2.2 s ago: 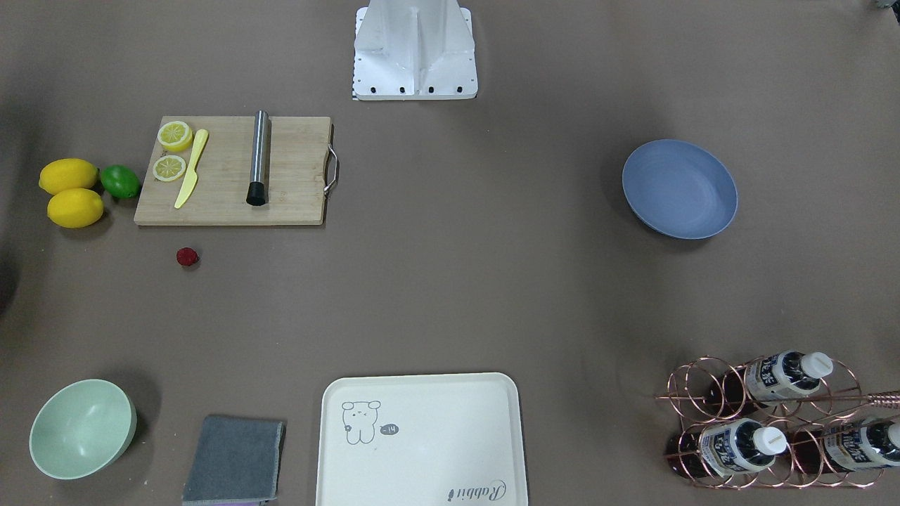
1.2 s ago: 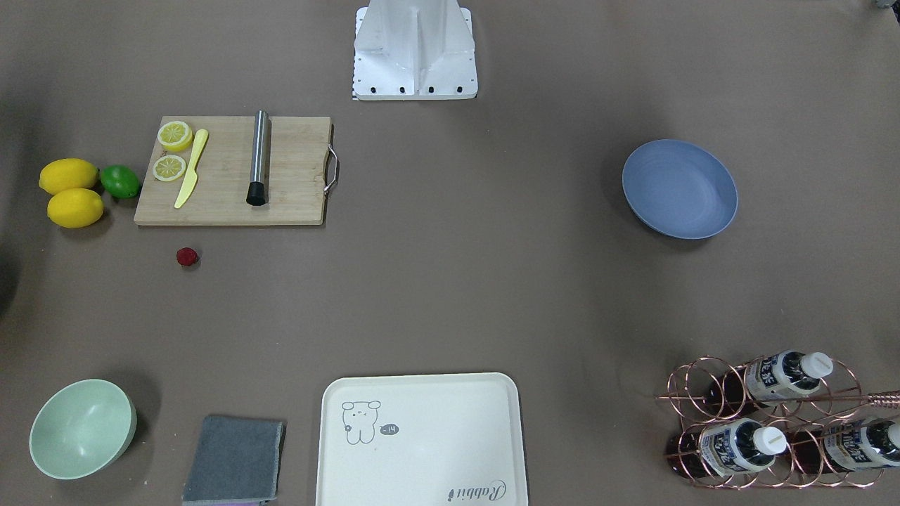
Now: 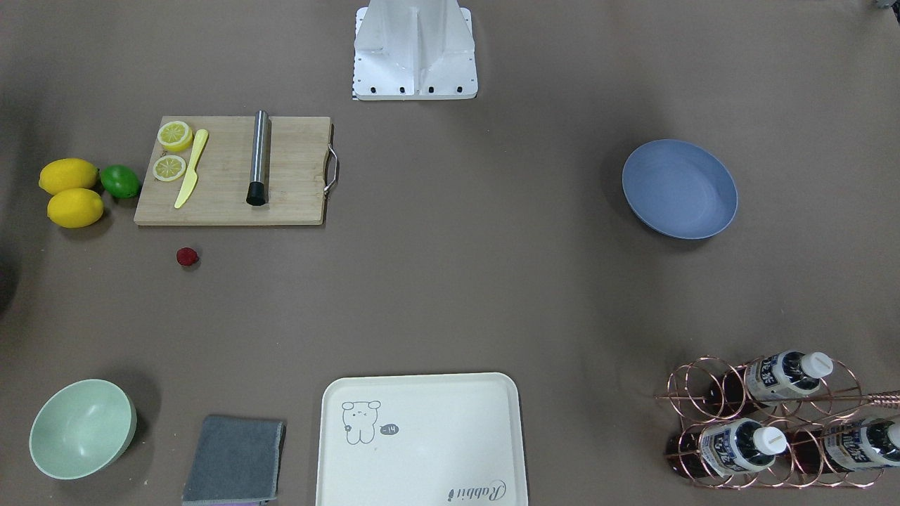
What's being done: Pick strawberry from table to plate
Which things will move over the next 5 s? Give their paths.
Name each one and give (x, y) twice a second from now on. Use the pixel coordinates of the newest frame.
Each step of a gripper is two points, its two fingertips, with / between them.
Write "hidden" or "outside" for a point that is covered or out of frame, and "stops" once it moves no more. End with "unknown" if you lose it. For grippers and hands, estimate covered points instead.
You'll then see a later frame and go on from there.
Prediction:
blue plate: (681, 188) (681, 188) (681, 188) (681, 188) (681, 188) (670, 193) (653, 201) (596, 229) (516, 221) (461, 217) (448, 220)
robot's left gripper: outside outside (870, 192)/(820, 189) (789, 210)/(746, 206) (748, 206)/(713, 201) (729, 205)/(722, 204) (705, 208)/(701, 207) (639, 223)/(637, 223) (545, 210)/(543, 210) (501, 203)/(499, 203) (498, 204)/(485, 205)
robot's right gripper: outside outside outside outside outside outside outside (120, 262)/(68, 271) (184, 259)/(137, 267) (205, 253)/(163, 261) (195, 256)/(176, 260)

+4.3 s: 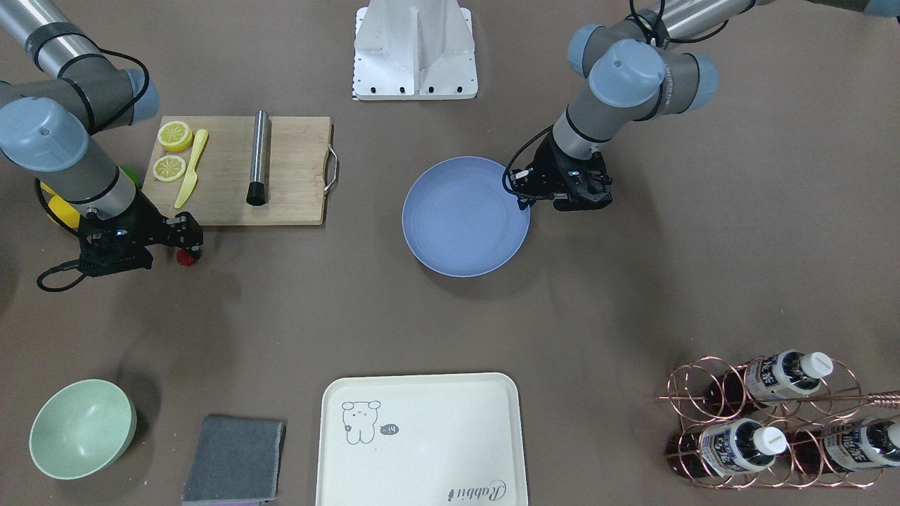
blue plate: (465, 216) (452, 219) (439, 222) stops
red strawberry: (187, 257) (185, 259) (183, 260) (272, 246) (348, 233) (392, 225) (433, 216) stops
robot's left gripper: (513, 203)/(511, 203) (494, 204)/(491, 204) (506, 203)/(476, 205) (550, 225)/(506, 227) (695, 255)/(647, 254) (776, 255)/(726, 252) (789, 250)/(738, 247) (835, 250)/(782, 245) outside/(864, 233) outside/(893, 228) outside
robot's right gripper: (200, 255)/(157, 263) (207, 251)/(168, 259) (203, 260)/(185, 264) (275, 255)/(256, 258) (386, 221)/(369, 224) (440, 217)/(424, 218) (448, 218)/(419, 220) (401, 233)/(349, 236) (164, 260)/(100, 272) outside outside

